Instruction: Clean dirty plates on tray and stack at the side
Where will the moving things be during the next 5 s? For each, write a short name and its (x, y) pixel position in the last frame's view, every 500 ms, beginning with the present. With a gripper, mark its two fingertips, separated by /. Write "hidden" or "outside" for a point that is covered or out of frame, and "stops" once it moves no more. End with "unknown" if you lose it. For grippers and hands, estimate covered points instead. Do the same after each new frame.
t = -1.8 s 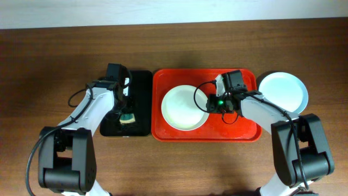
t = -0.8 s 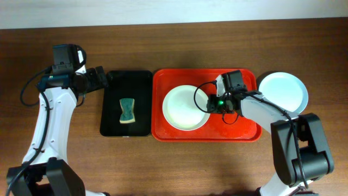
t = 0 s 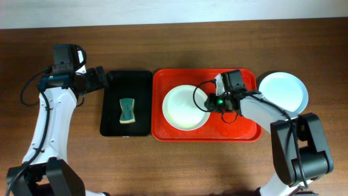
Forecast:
white plate: (186, 108) (186, 108) (177, 104) (163, 98) (146, 93) (134, 75) (128, 61) (130, 57) (132, 54) (133, 54) (152, 57)
robot's right gripper: (206, 105)/(209, 105) (208, 104)/(210, 105) (208, 108)/(208, 108) (202, 90)/(203, 90) (168, 90)/(169, 90) (158, 62)/(159, 62) (155, 49)/(156, 49) (157, 48)/(157, 48) (158, 49)/(158, 49) (158, 50)/(159, 50) (178, 56)/(178, 56)

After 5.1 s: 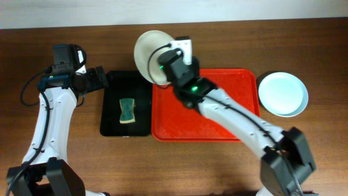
white plate: (157, 58) (243, 55) (295, 83) (291, 91) (285, 92) (282, 93) stops
robot's right gripper: (184, 56)/(185, 56) (269, 67)/(269, 67) (333, 105)/(333, 105) (304, 107)/(305, 108) (305, 103)/(312, 111) (254, 98)/(269, 102) (220, 104)/(241, 101) (220, 103)/(241, 101) (249, 110)/(283, 95) (268, 153)/(315, 138) (245, 121)/(283, 108)

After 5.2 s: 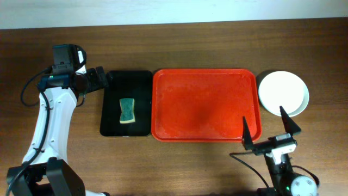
robot's left gripper: (75, 87)/(102, 78) (75, 87)/(101, 78) (75, 87)/(102, 78) (75, 87)/(102, 78) (60, 75)/(93, 65) (17, 128)/(67, 118) outside/(66, 191) (26, 139)/(73, 138) (72, 119)/(105, 117) (87, 126)/(116, 123) (87, 126)/(116, 123)
robot's right gripper: (245, 116)/(279, 107) (246, 118)/(275, 117) stops

